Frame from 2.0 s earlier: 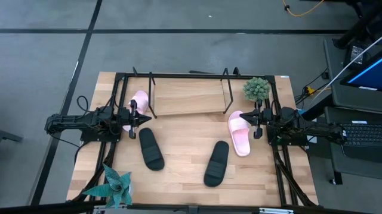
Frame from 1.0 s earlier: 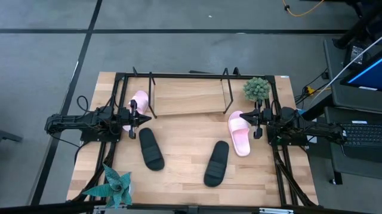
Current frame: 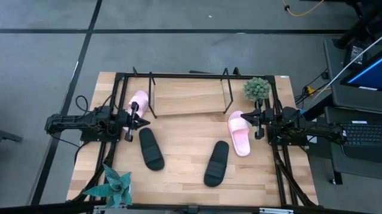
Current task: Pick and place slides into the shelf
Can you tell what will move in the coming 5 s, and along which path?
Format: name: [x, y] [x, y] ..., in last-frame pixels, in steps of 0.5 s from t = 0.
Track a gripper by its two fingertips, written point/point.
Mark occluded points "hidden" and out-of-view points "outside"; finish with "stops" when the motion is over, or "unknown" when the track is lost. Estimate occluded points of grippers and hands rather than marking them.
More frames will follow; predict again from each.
robot's right gripper: [241, 116]/[241, 116] [242, 119]/[242, 119] [237, 116]/[237, 116] [237, 115]/[237, 115] [237, 116]/[237, 116] [239, 118]/[239, 118] [240, 125]/[240, 125] [243, 133]/[243, 133] [241, 131]/[242, 129] [240, 133]/[241, 128] [240, 134]/[241, 128]

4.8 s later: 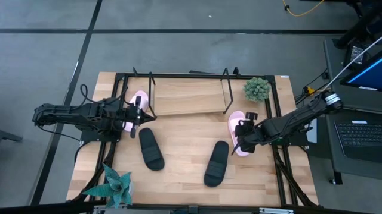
pink slide sandal: [239, 133] [239, 133] [239, 133] [239, 133] [238, 133] [237, 133] [230, 129] [219, 123] [208, 111] [195, 95] [181, 91]
robot's right gripper: [240, 134]/[241, 128] [240, 134]/[240, 128] [240, 131]/[240, 125] [240, 128]/[240, 125] [239, 128]/[239, 128] [239, 126]/[239, 125] [236, 126]/[236, 126] [223, 120]/[223, 120] [210, 101]/[210, 100] [196, 86]/[196, 85] [180, 83]/[180, 82]

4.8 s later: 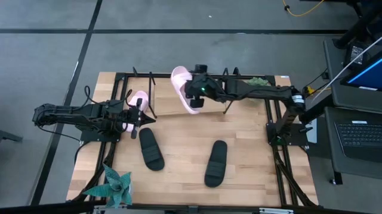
pink slide sandal: [186, 90] [173, 92] [168, 95] [167, 92] [167, 94] [166, 97] stops
robot's right gripper: [186, 82]/[186, 82] [173, 84]/[173, 83] [168, 86]/[168, 86] [169, 84]/[169, 83] [168, 87]/[168, 86] [167, 88]/[167, 88] [165, 88]/[165, 88] stops

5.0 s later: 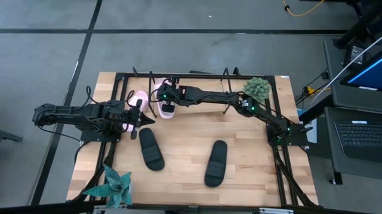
robot's right gripper: [164, 91]/[165, 89] [163, 93]/[165, 87] [163, 93]/[165, 87] [163, 94]/[164, 87] [171, 90]/[171, 85] [176, 101]/[176, 101] [179, 112]/[179, 112] [174, 115]/[174, 115] stops

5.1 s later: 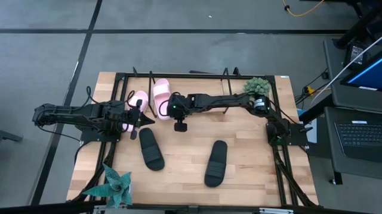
robot's left gripper: [155, 122]/[155, 122] [155, 122]/[155, 122] [155, 122]/[155, 122] [155, 122]/[155, 122] [155, 122]/[155, 122] [155, 122]/[155, 122] [155, 121]/[155, 121] [153, 120]/[153, 120] [153, 117]/[153, 117] [144, 103]/[144, 103] [143, 103]/[143, 103]
robot's right gripper: [172, 117]/[172, 117] [169, 117]/[169, 117] [168, 117]/[168, 117] [170, 117]/[170, 117] [168, 115]/[168, 115] [167, 116]/[167, 116] [172, 93]/[172, 93] [186, 89]/[186, 89] [195, 93]/[195, 93] [204, 105]/[204, 105] [203, 106]/[203, 106]

